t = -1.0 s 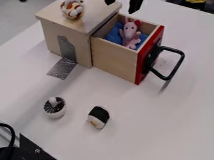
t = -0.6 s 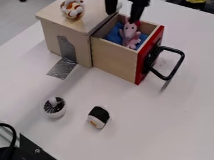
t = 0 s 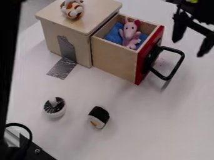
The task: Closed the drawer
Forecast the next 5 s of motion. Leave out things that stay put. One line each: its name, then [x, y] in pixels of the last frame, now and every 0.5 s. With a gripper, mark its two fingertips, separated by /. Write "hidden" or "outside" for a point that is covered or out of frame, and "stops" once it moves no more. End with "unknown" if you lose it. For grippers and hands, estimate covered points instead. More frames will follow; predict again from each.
wooden drawer with red front and black handle: [130, 49] [130, 49] [133, 49] [130, 49] [123, 48] [110, 44] [101, 40] [92, 37] [82, 34] stops
pink plush mouse: [130, 34] [131, 34] [134, 34] [133, 34] [127, 34] [115, 32] [106, 30] hidden hidden hidden hidden
blue cloth: [124, 38] [125, 38] [128, 38] [126, 37] [120, 37] [107, 33] [98, 30] hidden hidden hidden hidden
black robot gripper: [175, 42]/[199, 56] [172, 64]/[192, 77] [170, 73]/[181, 81] [166, 76]/[173, 82] [160, 75]/[168, 81] [146, 68]/[153, 73] [137, 61]/[145, 66] [127, 57]/[135, 61] [116, 54]/[123, 57] [105, 48]/[126, 55] [117, 19]/[141, 26]

